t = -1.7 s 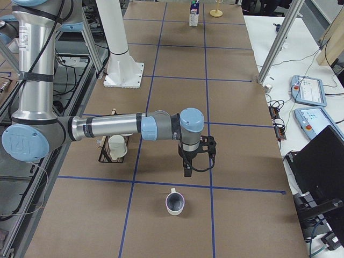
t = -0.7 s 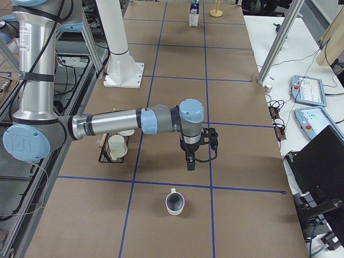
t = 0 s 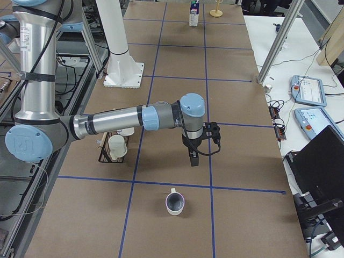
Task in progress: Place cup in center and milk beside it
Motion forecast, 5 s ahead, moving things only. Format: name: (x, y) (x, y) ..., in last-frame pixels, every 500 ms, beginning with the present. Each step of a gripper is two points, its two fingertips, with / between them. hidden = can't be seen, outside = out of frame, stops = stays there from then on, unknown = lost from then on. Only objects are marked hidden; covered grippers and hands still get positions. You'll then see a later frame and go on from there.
white mug with dark interior: (175, 203) (175, 203) (175, 203) (175, 204) (174, 207) (184, 196) (196, 167) (208, 125) (204, 100) (189, 84) (179, 73)
left gripper: (195, 166)/(192, 159) (188, 179)/(187, 173) (181, 192)/(181, 186) (174, 204)/(176, 198) (173, 204)/(174, 200) (184, 192)/(185, 188) (196, 162)/(196, 158) (208, 120)/(207, 116) (204, 93)/(202, 90) (189, 77)/(187, 75) (179, 66)/(177, 65)

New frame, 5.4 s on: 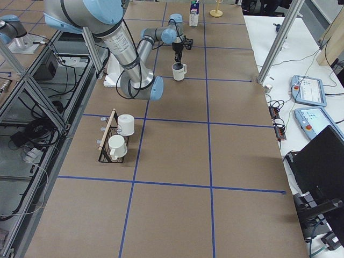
left gripper: (179, 64)/(177, 63) (181, 64)/(179, 63) (190, 69)/(188, 67) (204, 77)/(203, 75) (217, 86)/(217, 83) (204, 118)/(204, 114) (191, 150)/(191, 144) (178, 182)/(179, 175) (176, 185)/(177, 179) stops

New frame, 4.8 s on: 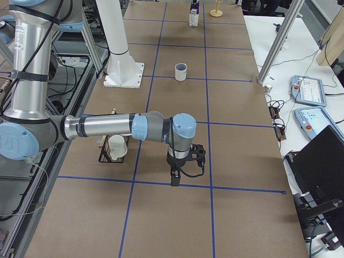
blue and white milk carton: (194, 14) (194, 14) (195, 15) (199, 19) (202, 23) (193, 37) (185, 49) (181, 54) (181, 56) stops
right gripper: (195, 3)/(195, 1) (195, 5)/(195, 2) (196, 8)/(196, 4) (201, 9)/(201, 7) (205, 12)/(205, 9) (196, 26)/(195, 23) (188, 38)/(187, 35) (183, 43)/(183, 40) (185, 41)/(184, 38) (187, 39)/(186, 36) (189, 36)/(188, 33)

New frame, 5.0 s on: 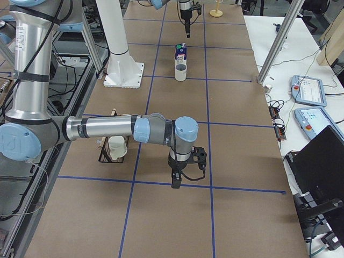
left gripper: (176, 188)/(177, 182) (178, 194)/(178, 187) (178, 195)/(179, 188) (178, 194)/(178, 187) stops
right gripper: (188, 38)/(188, 34) (196, 16)/(196, 13) outside outside outside outside outside outside outside outside outside

